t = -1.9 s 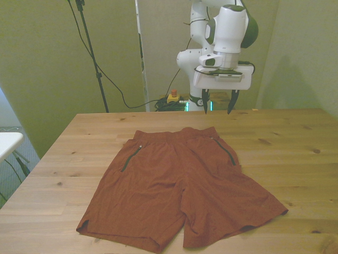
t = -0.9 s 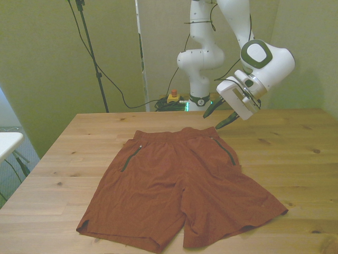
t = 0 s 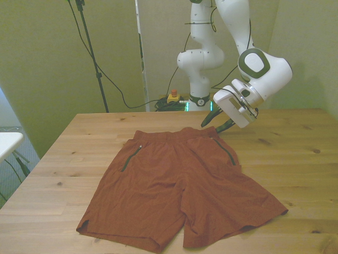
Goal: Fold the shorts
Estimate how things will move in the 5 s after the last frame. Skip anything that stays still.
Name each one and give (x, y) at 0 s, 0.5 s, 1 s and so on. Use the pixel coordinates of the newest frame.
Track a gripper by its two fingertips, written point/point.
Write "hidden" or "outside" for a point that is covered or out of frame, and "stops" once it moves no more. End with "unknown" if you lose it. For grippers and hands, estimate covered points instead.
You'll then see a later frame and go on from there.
rust-red shorts: (176, 191) (176, 191) (176, 191) (177, 190) (180, 188) (174, 188) (167, 188) (162, 188) (160, 188) stops
gripper: (203, 125)/(213, 133) (207, 130)/(212, 134) (212, 132)/(213, 133) (214, 127)/(214, 127) (208, 112)/(208, 112) (185, 109)/(185, 109) (178, 112)/(178, 112) (157, 126)/(157, 126) (146, 131)/(152, 132) (141, 125)/(156, 129) (183, 119)/(204, 127)

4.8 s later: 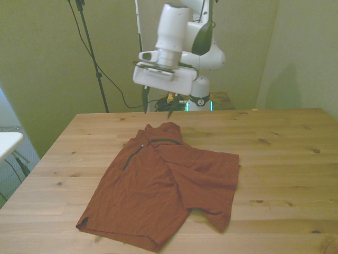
rust-red shorts: (157, 187) (157, 187) (157, 187) (157, 187) (157, 187) (157, 187) (157, 187) (157, 187) (157, 186) (154, 187) (151, 188)
gripper: (157, 111)/(178, 118) (210, 125)/(224, 135) (225, 128)/(235, 139) (236, 146)/(246, 153) (233, 147)/(242, 155) (216, 150)/(229, 158) (210, 154)/(224, 162) (214, 158)/(222, 163) (216, 161)/(219, 163) (217, 160)/(217, 160) (181, 144)/(181, 144)

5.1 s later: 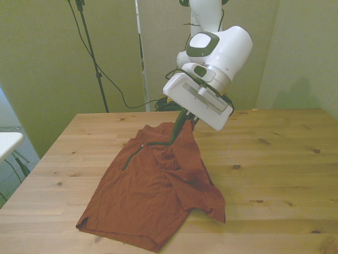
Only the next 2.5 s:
rust-red shorts: (150, 188) (142, 189) (141, 190) (138, 192) stops
gripper: (174, 142)/(174, 142) (146, 139)/(146, 139) (116, 147)/(116, 147) (92, 139)/(98, 141) (91, 129)/(108, 133) (158, 119)/(180, 120)

